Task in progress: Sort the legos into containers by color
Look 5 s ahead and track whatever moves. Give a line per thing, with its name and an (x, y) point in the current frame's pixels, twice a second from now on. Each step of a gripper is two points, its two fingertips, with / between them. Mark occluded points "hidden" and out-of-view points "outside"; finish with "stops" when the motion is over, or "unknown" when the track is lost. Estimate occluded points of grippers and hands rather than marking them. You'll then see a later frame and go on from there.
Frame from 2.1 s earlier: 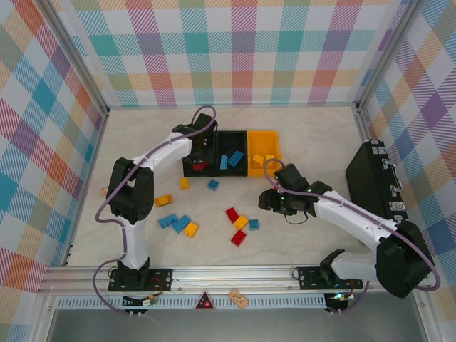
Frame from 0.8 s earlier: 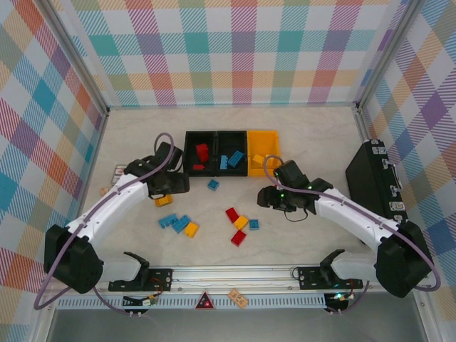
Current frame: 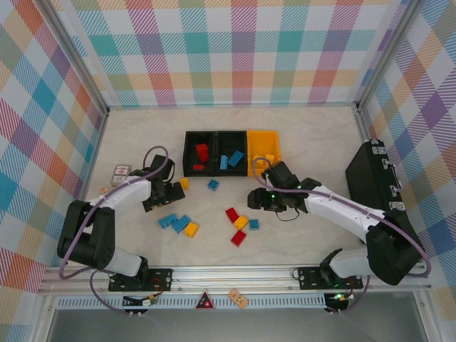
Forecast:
long yellow lego brick: (163, 200) hidden hidden hidden hidden hidden hidden (264, 161) (268, 164) stops
robot's left gripper: (154, 205)/(177, 196) (157, 206)/(174, 199) (159, 200)/(173, 195) (163, 184)/(178, 179) (190, 169)/(205, 166) (229, 159)/(243, 158) (251, 157)/(265, 156) (253, 159)/(270, 158) (252, 160)/(269, 159) (231, 169)/(249, 168) (202, 189)/(220, 186)
robot's right gripper: (250, 203)/(263, 205) (249, 203)/(262, 205) (245, 197)/(258, 198) (252, 190)/(265, 193) (259, 184)/(272, 188) (273, 184)/(286, 190) (280, 188)/(292, 194) (281, 189)/(293, 196) (280, 190)/(292, 196) (281, 188)/(293, 194) (274, 186)/(287, 192)

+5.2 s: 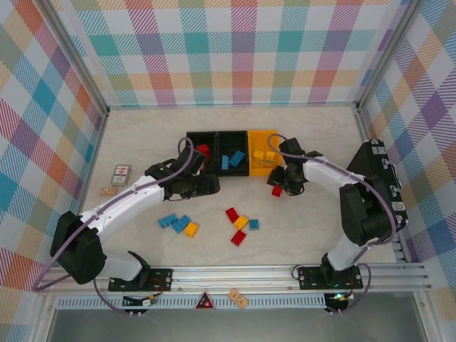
red lego brick: (277, 190) (276, 189) (261, 179) (233, 168) (205, 159) hidden (195, 150) stops
robot's left gripper: (196, 189)/(214, 186) (180, 190)/(198, 185) (166, 197)/(183, 188) (161, 202)/(177, 192) (160, 207)/(176, 197) (160, 209)/(175, 199) (160, 210)/(175, 199) (163, 211)/(178, 200) (175, 210)/(190, 201) (177, 217)/(190, 208) (176, 218)/(190, 209)
robot's right gripper: (272, 184)/(285, 190) (273, 185)/(279, 188) (260, 178)/(266, 179) (222, 158)/(228, 159) (201, 156)/(207, 156) (193, 157)/(203, 158) (202, 158)/(213, 158) (221, 174)/(232, 174) (232, 191)/(244, 190) (226, 211)/(238, 208) (225, 210)/(232, 208)

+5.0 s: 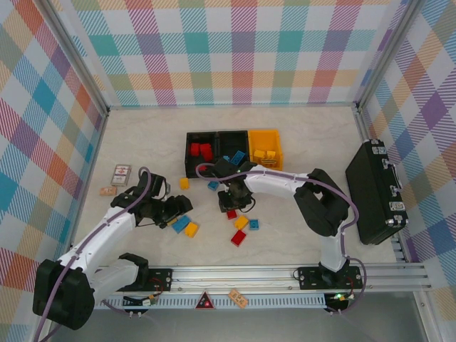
red lego brick: (231, 212) (212, 185) (201, 164) (200, 161) (199, 159) (199, 159) (199, 159) (199, 159) hidden hidden hidden
robot's left gripper: (176, 219)/(190, 209) (171, 218)/(185, 208) (170, 219)/(184, 209) (169, 219)/(183, 209) (167, 210)/(181, 201) (173, 194)/(187, 190) (177, 186)/(191, 183) (181, 184)/(188, 183) (195, 186)/(202, 185) (235, 177)/(242, 177) (257, 164)/(264, 164)
robot's right gripper: (226, 210)/(232, 208) (204, 176)/(211, 174) (197, 160)/(204, 160) (198, 162)/(208, 161) (213, 165)/(224, 164) (235, 191)/(247, 191) (242, 199)/(253, 199) (242, 199)/(253, 199) (250, 192)/(262, 194) (276, 188)/(288, 193) (284, 194)/(295, 199)

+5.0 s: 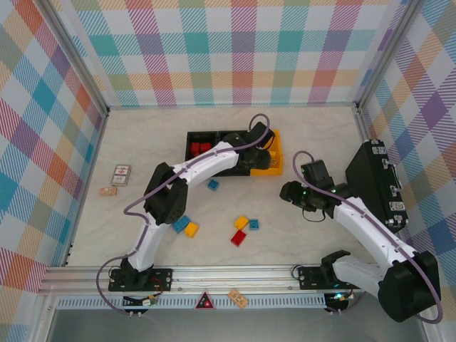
robot's left gripper: (258, 163)/(265, 164) (260, 155)/(272, 157) (251, 157)/(265, 159) (235, 168)/(249, 170) (210, 190)/(224, 191) (188, 212)/(202, 212) (177, 219)/(192, 217) (177, 222)/(192, 219) (184, 217)/(199, 215) (200, 202)/(213, 199) (201, 201)/(215, 198)
robot's right gripper: (284, 194)/(295, 199) (284, 196)/(296, 201) (283, 195)/(294, 201) (274, 194)/(285, 199) (255, 199)/(267, 201) (238, 212)/(251, 210) (233, 220)/(245, 214) (236, 222)/(245, 217) (242, 184)/(251, 182) (256, 147)/(266, 148) (255, 134)/(266, 136)

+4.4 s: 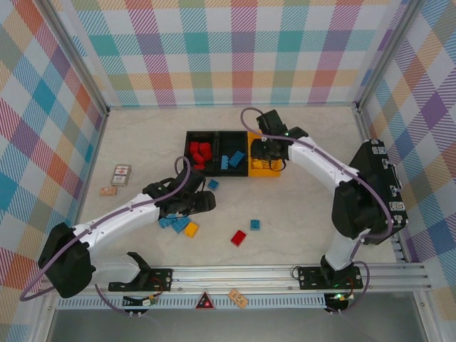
yellow lego brick: (191, 229) (191, 229) (191, 229) (191, 229) (191, 229) (192, 230) (203, 220) (222, 198) hidden (262, 155) (261, 156)
robot's left gripper: (197, 205)/(211, 202) (201, 200)/(215, 198) (201, 201)/(215, 198) (188, 208)/(203, 206) (178, 223)/(193, 221) (186, 227)/(198, 226) (192, 225)/(200, 226) (225, 190)/(233, 190) (254, 163)/(261, 163) (261, 148)/(268, 148) (255, 150)/(268, 151)
robot's right gripper: (255, 153)/(265, 153) (256, 136)/(265, 137) (256, 135)/(268, 136) (257, 152)/(269, 154) (249, 193)/(260, 192) (250, 198)/(260, 198) (250, 198)/(261, 198) (273, 191)/(284, 195) (279, 197)/(290, 202) stops

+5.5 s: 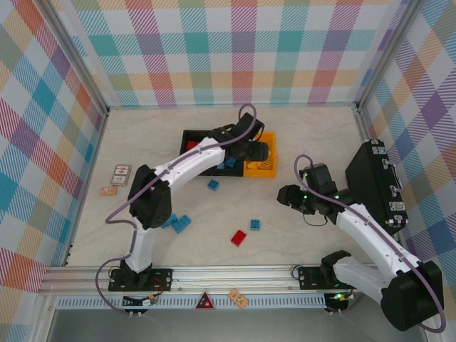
small blue lego brick: (255, 224) (255, 224) (255, 224) (254, 220) (247, 202) (233, 167) (227, 149) stops
robot's left gripper: (249, 153)/(263, 154) (214, 186)/(228, 185) (193, 211)/(208, 209) (192, 214)/(207, 211) (192, 214)/(206, 210) (191, 213)/(205, 209) (190, 215)/(204, 211) (188, 215)/(202, 211) (180, 216)/(195, 212) (157, 216)/(179, 207) (160, 217)/(177, 209)
robot's right gripper: (280, 197)/(291, 202) (261, 208)/(273, 211) (250, 219)/(263, 220) (250, 218)/(257, 218) (243, 196)/(250, 195) (228, 154)/(234, 154) (222, 143)/(230, 143) (222, 144)/(233, 144) (232, 156)/(244, 156) (246, 185)/(257, 185) (245, 188)/(257, 189)

